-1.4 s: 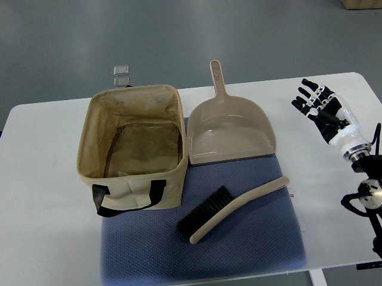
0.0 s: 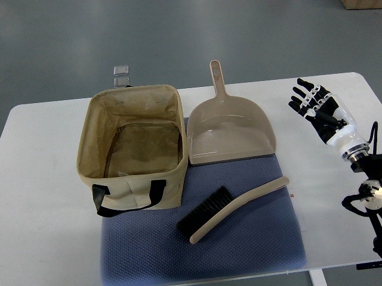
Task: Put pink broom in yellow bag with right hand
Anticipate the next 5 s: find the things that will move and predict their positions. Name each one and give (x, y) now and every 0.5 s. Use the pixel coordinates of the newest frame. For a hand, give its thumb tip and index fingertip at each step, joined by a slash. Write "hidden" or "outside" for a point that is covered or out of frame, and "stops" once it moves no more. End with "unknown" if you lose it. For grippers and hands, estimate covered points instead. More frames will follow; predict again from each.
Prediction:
pinkish-beige hand broom with black bristles: (226, 209) (226, 209) (226, 209) (226, 209) (226, 209) (226, 209) (226, 210) (226, 212) (233, 187) (260, 131) (228, 84)
white and black five-fingered robot hand: (309, 113)/(289, 104) (309, 113)/(289, 103) (300, 119)/(281, 108) (262, 142)/(256, 113) (263, 191)/(243, 170) (262, 200)/(242, 183) (260, 201)/(242, 189) (257, 196)/(242, 190) (265, 171)/(253, 165) (295, 118)/(284, 110) (268, 68)/(255, 60)

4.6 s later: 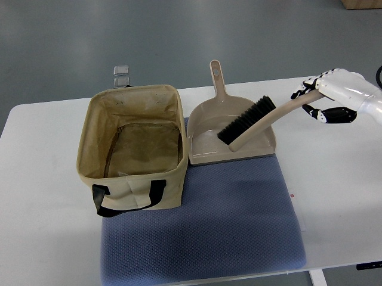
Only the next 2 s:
pinkish-beige hand broom with black bristles: (267, 118) (218, 75) (167, 103) (148, 138) (151, 147)
white and black five-fingered robot hand: (303, 106)/(292, 98) (258, 58)/(246, 49) (217, 64)/(199, 45) (228, 74)/(216, 46) (272, 65)/(274, 32)

